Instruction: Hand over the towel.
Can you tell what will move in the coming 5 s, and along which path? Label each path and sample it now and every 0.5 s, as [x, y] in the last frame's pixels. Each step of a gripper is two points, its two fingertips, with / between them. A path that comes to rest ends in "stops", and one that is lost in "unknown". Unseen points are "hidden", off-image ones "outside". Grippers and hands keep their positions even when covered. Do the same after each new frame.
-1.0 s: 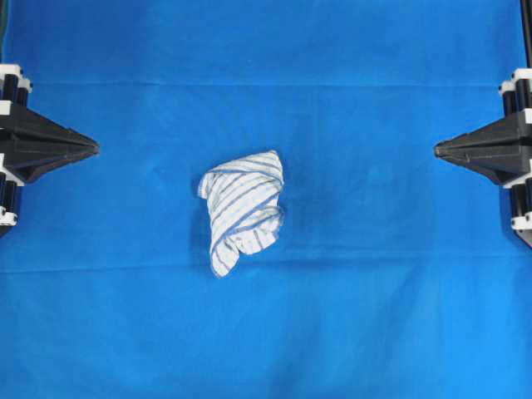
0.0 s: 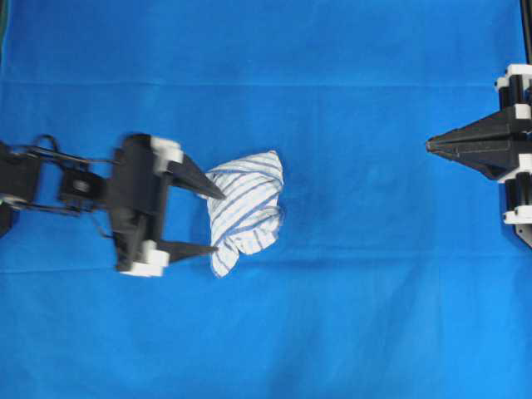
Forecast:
blue-striped white towel: [243, 209] [243, 209] [243, 209] [270, 233] [281, 218] [277, 210] [273, 215] [254, 221] [245, 223] [244, 216] [245, 212]
robot's left gripper: [229, 193]/[220, 255] [255, 217]/[250, 272] [251, 228]/[249, 254] [272, 227]/[271, 235] [248, 199]/[246, 210] [246, 197]/[244, 209] [246, 197]/[244, 208] [246, 197]/[244, 209] [251, 201]/[248, 212] [258, 164]/[251, 213] [191, 140]/[175, 232]
robot's right gripper: [423, 166]/[421, 147] [421, 166]/[420, 147] [419, 167]/[417, 148] [418, 166]/[417, 146] [418, 166]/[417, 145] [403, 179]/[401, 159] [320, 243]/[309, 168] [242, 268]/[231, 194] [228, 262]/[220, 206] [227, 247]/[223, 221] [232, 245]/[228, 219]

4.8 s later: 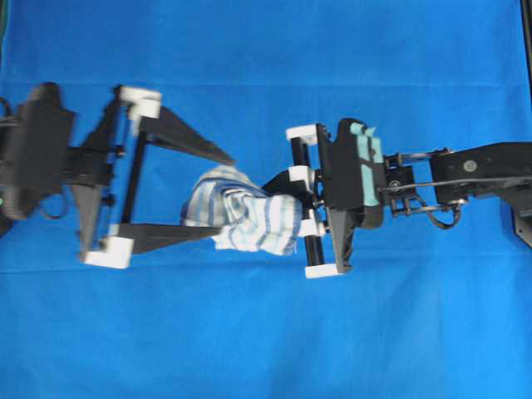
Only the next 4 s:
blue-striped white towel: [243, 213] [249, 210] [236, 184] [236, 184] [236, 185] [240, 201] stops
robot's left gripper: [228, 147]/[213, 237] [111, 122]/[93, 218] [121, 128]/[103, 221] [133, 134]/[115, 225] [136, 136]/[118, 226] [134, 135]/[116, 225] [135, 136]/[117, 226] [133, 135]/[115, 225] [54, 127]/[34, 216]
robot's right gripper: [229, 246]/[225, 220] [240, 245]/[236, 219] [230, 212]/[229, 189] [237, 212]/[238, 194] [239, 220]/[243, 188] [245, 218]/[251, 164] [286, 203]/[285, 133] [306, 202]/[302, 128] [405, 194]/[398, 119]

